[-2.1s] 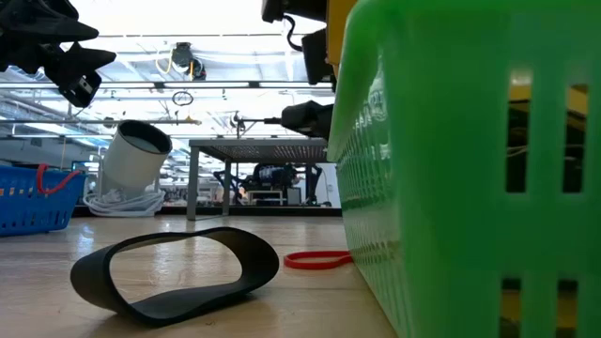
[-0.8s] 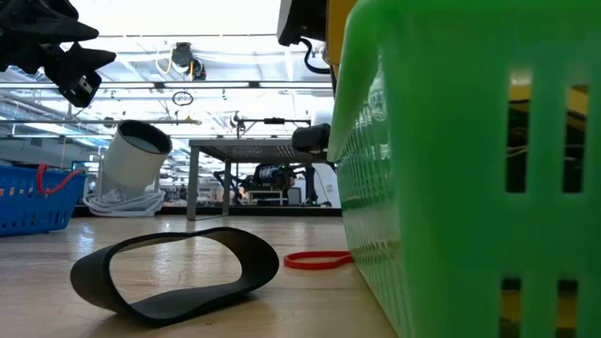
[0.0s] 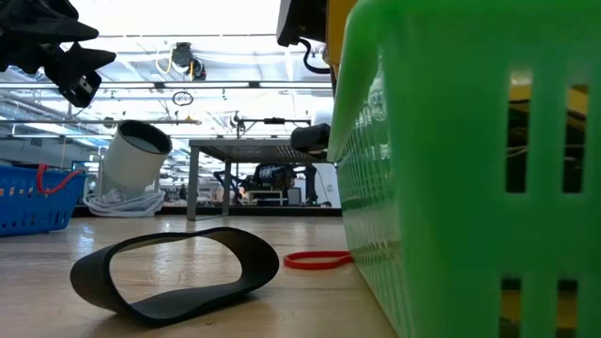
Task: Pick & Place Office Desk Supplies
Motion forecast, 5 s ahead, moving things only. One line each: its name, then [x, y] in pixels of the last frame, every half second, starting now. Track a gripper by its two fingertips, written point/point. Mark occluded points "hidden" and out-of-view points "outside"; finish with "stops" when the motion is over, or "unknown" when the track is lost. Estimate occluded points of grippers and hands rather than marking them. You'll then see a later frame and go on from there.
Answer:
red rubber band: [334, 258] [334, 258] [334, 258] [325, 245] [294, 208] [236, 138] [175, 49] [49, 26] [7, 30] [9, 60] [13, 80]
robot's right gripper: [419, 268]/[368, 261] [401, 266]/[380, 264] [388, 265]/[387, 265] [360, 250]/[360, 250] [309, 223]/[309, 223] [247, 142]/[247, 142] [181, 37]/[181, 37] [102, 5]/[102, 5] [16, 3]/[16, 3] [28, 31]/[28, 31] [22, 71]/[22, 71]

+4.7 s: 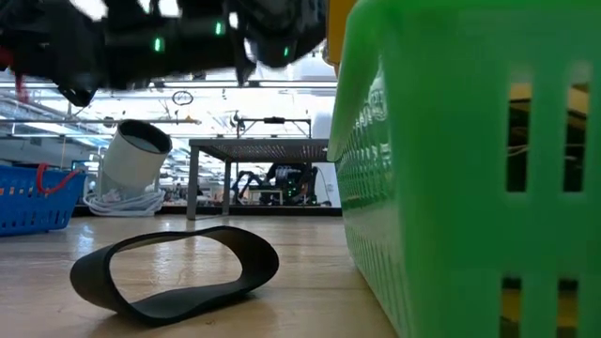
red rubber band: [11, 75] [14, 83] [12, 121] [15, 129] [16, 145] [14, 172] [13, 189] stops
robot's right gripper: [22, 66]/[22, 66] [23, 85]/[23, 85] [21, 113]/[21, 113] [19, 118]/[22, 118] [13, 126]/[28, 125] [7, 126]/[23, 125] [8, 86]/[22, 86] [46, 40]/[48, 49] outside outside outside

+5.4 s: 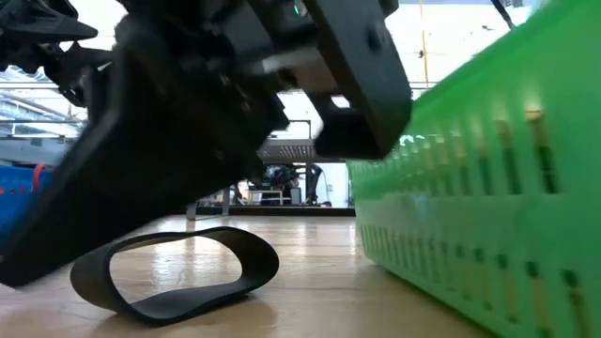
wide black rubber band: [175, 276] [175, 276] [175, 276] [175, 276] [175, 276] [175, 276] [165, 245] hidden hidden hidden hidden
green plastic basket: [492, 183] [498, 197] [498, 197] [498, 197] [498, 197] [507, 205] [509, 199] stops
robot's right gripper: [21, 271]/[23, 253] [44, 163]/[42, 159] [134, 169]/[116, 173] [148, 166]/[126, 177] [224, 201]/[165, 211] [233, 292]/[180, 277] [178, 276]/[167, 272] [75, 161]/[75, 161] outside outside outside

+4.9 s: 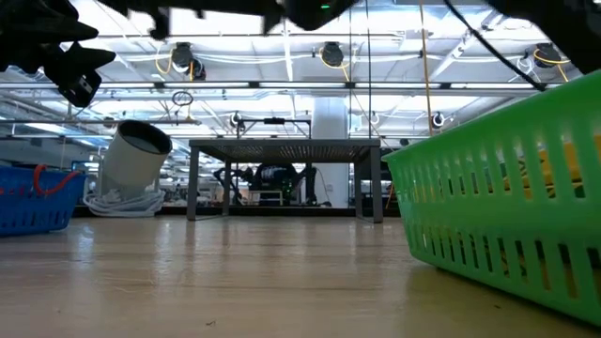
wide black rubber band: hidden [19, 23] [23, 65] [34, 90] [37, 89] [38, 100] [39, 107] hidden hidden hidden hidden
robot's right gripper: outside outside [23, 69]/[23, 69] [31, 83]/[31, 83] [34, 85]/[34, 85] [35, 104]/[35, 104] [28, 108]/[43, 113] [25, 108]/[44, 115] [56, 37]/[70, 50] outside/[242, 5] outside/[359, 1]

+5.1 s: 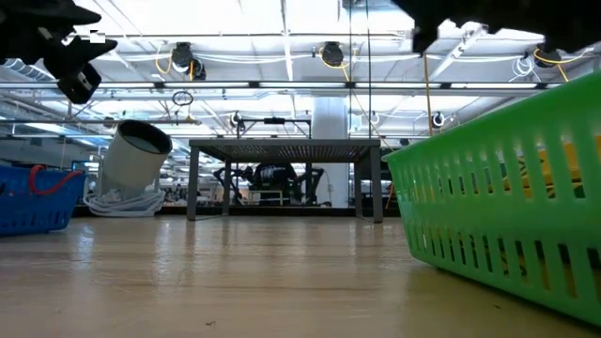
robot's left gripper: [115, 41]/[98, 15] [116, 38]/[98, 12] [114, 34]/[95, 8] [123, 52]/[105, 28] [118, 57]/[97, 32] [117, 61]/[93, 36] [110, 97]/[103, 77] outside outside outside outside
robot's right gripper: outside [460, 20]/[446, 34] [483, 30]/[468, 42] [491, 42]/[476, 53] [495, 40]/[480, 53] stops

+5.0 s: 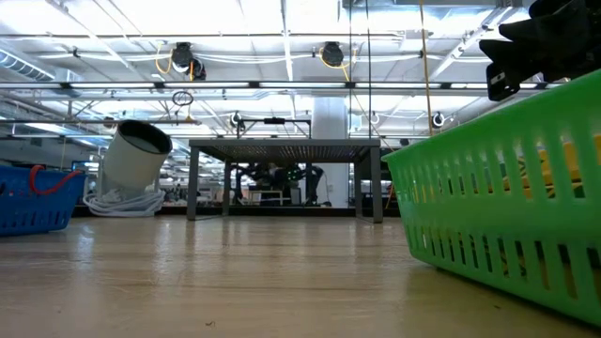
robot's left gripper: outside outside outside outside [12, 29]/[10, 27] [1, 110]/[2, 110] outside outside outside [61, 101]/[49, 79] [129, 68]/[119, 49]

